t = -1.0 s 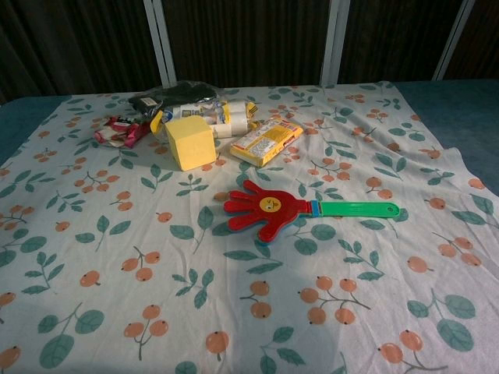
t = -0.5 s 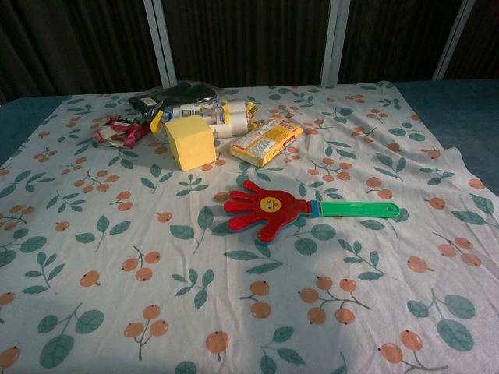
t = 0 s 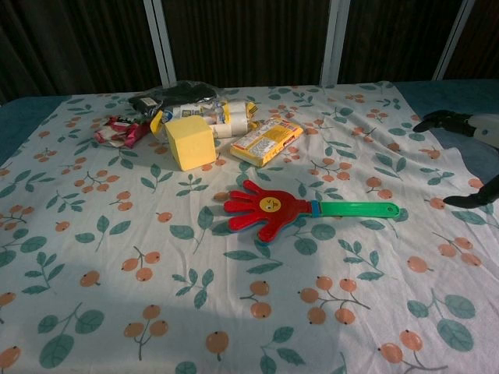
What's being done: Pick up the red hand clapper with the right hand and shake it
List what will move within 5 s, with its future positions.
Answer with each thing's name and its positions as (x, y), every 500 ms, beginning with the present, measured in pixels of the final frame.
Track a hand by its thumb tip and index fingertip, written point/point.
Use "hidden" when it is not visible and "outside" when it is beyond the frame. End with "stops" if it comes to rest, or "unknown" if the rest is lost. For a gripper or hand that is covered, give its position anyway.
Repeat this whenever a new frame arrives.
red hand clapper with green handle: (300, 209) (300, 209) (300, 209) (300, 209) (301, 209) (299, 208) (291, 203) (286, 199) (268, 157) (273, 115) (278, 187)
right robot hand: (444, 200)/(414, 130) (361, 212)/(347, 178) (329, 219)/(321, 194) (330, 218)/(326, 199) (331, 219)/(327, 202) (328, 218)/(327, 202) (320, 209)/(320, 195) (315, 206)/(315, 191) (299, 178)/(300, 164) (311, 146)/(312, 128) (310, 196)/(310, 180)

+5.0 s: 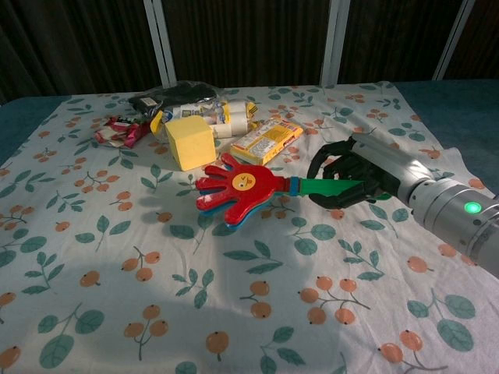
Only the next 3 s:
red hand clapper with green handle: (278, 187) (281, 64) (310, 51) (277, 174) (274, 213) (278, 221) (278, 221)
right robot hand: (310, 196)/(310, 180) (322, 108)/(323, 92) (339, 93)/(340, 79) (307, 187)/(307, 172) (311, 210)/(301, 186) (395, 209)/(365, 136) outside

